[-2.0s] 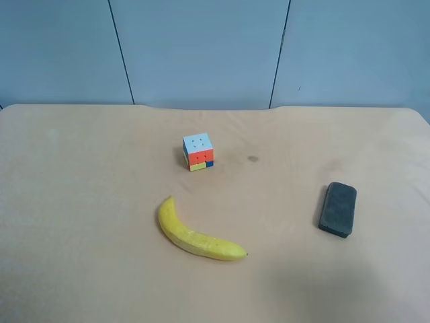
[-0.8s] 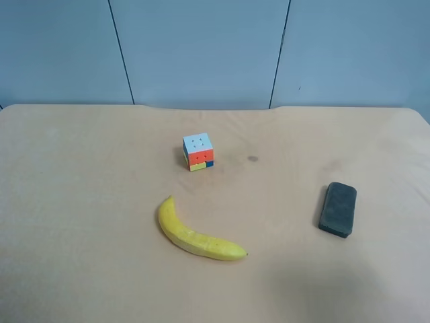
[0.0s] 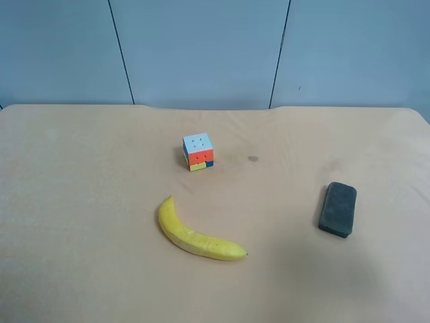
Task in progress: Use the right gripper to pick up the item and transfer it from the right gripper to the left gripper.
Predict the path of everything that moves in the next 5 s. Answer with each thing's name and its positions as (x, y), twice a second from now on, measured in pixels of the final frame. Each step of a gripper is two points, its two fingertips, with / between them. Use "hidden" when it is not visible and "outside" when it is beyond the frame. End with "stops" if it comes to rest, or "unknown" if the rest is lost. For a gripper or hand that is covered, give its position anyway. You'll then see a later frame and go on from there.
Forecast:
dark gray whiteboard eraser: (338, 209) (338, 209) (338, 209) (338, 209) (338, 209) (338, 209) (338, 209) (339, 210) (343, 210) (351, 190) (356, 162)
right gripper: outside (401, 196)/(429, 218) (353, 195)/(417, 219) (328, 202)/(391, 226) (316, 211)/(376, 235) (313, 216)/(370, 238) (311, 213)/(367, 233) (317, 221)/(362, 236) (324, 223)/(358, 233) (333, 206)/(370, 214) (346, 183)/(382, 184)

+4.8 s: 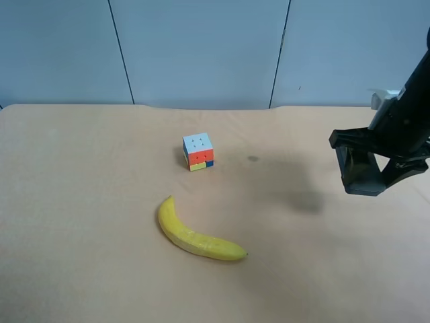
dark gray whiteboard eraser: (359, 165) (349, 159) (284, 176) (235, 158) (180, 153) (124, 158) (91, 157) (76, 153) (80, 157) stops
left gripper: outside outside outside (30, 157)/(0, 188) (45, 140)/(21, 186) (65, 129)/(46, 187) (69, 137)/(52, 187) (65, 146)/(54, 181) (63, 157)/(57, 173) stops
right gripper: (344, 184)/(382, 190) (346, 183)/(378, 177) (291, 197)/(310, 180) (248, 189)/(264, 165) (198, 190)/(213, 157) (150, 200)/(166, 159) (120, 204)/(138, 160) (102, 204)/(124, 158) (99, 216)/(126, 150) (117, 242)/(155, 140) (205, 268)/(235, 158)

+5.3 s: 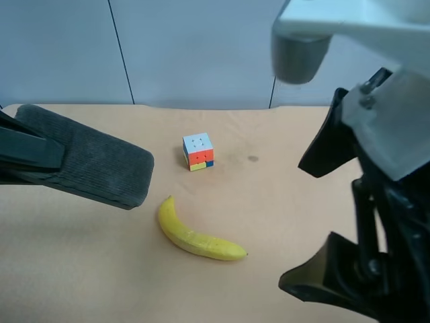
dark gray whiteboard eraser: (81, 157) (81, 157) (81, 157) (81, 157) (81, 157) (81, 157) (81, 157) (83, 155) (93, 149) (103, 143) (105, 143)
left gripper: (63, 157)/(57, 173) (63, 157)/(57, 173) (63, 157)/(57, 173) (63, 157)/(57, 173) (63, 157)/(57, 173) (63, 157)/(57, 173) (63, 157)/(57, 173) (67, 156)/(61, 170) (83, 149)/(77, 162) (98, 142)/(92, 153) (104, 141)/(98, 150)
right gripper: (279, 284)/(301, 169) (365, 295)/(371, 178) (397, 259)/(401, 252) (427, 225)/(429, 322) (427, 225)/(429, 322) outside outside outside outside outside outside

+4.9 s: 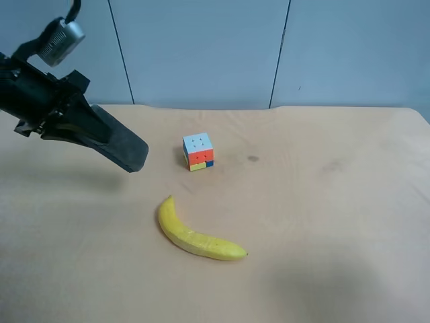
dark gray whiteboard eraser: (111, 139) (87, 157) (80, 169) (75, 178) stops
left gripper: (110, 137)/(103, 146) (87, 155)/(82, 163) (87, 156)/(64, 173) (83, 146)/(45, 162) (53, 109)/(9, 126) outside outside outside outside outside outside

